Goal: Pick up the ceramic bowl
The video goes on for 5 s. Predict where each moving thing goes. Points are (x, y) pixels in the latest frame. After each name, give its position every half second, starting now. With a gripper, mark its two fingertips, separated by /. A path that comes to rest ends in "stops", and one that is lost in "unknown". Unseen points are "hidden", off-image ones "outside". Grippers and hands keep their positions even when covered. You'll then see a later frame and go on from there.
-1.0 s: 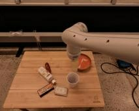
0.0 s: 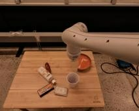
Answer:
orange ceramic bowl: (81, 62) (81, 62) (81, 62) (81, 62) (81, 62) (81, 62) (81, 62) (81, 62) (83, 61) (85, 58) (84, 55)
robot's right gripper: (74, 71)/(69, 56) (74, 71)/(69, 56) (74, 71)/(69, 56) (79, 69)/(74, 54) (86, 68)/(82, 55) (85, 72)/(82, 61) (86, 74)/(83, 63) (86, 73)/(85, 65) (85, 69)/(85, 68) (87, 66)/(87, 65) (86, 61)/(86, 61)

